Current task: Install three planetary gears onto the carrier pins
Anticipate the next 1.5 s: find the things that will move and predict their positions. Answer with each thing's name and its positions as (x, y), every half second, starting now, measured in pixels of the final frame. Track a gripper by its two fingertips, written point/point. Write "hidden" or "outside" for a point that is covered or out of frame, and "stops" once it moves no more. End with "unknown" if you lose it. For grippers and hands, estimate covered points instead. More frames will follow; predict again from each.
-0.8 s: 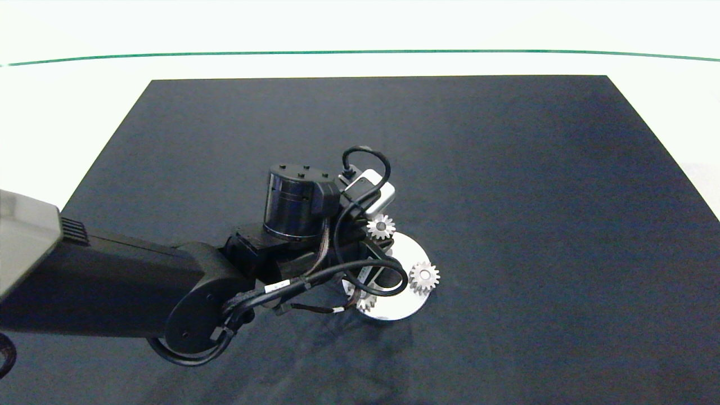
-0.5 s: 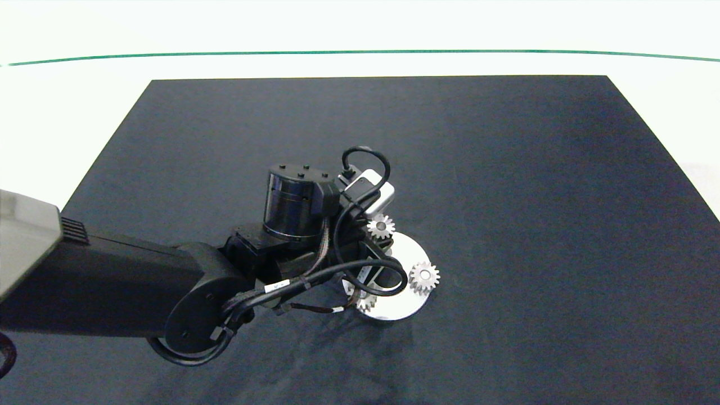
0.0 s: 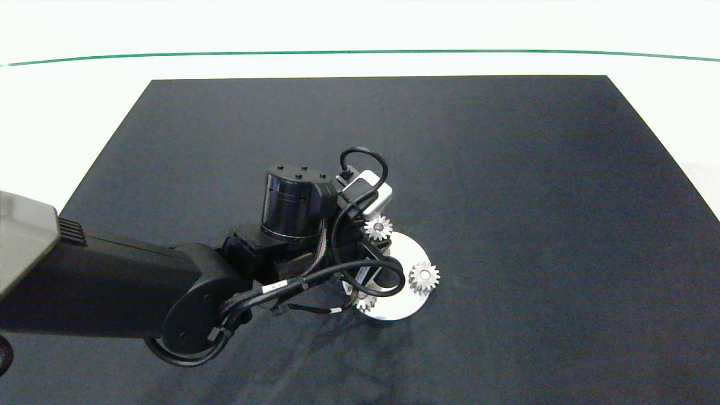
robot's left gripper: (378, 233)/(382, 237) (378, 234)/(382, 238) (376, 234)/(380, 238) (359, 215)/(402, 259)

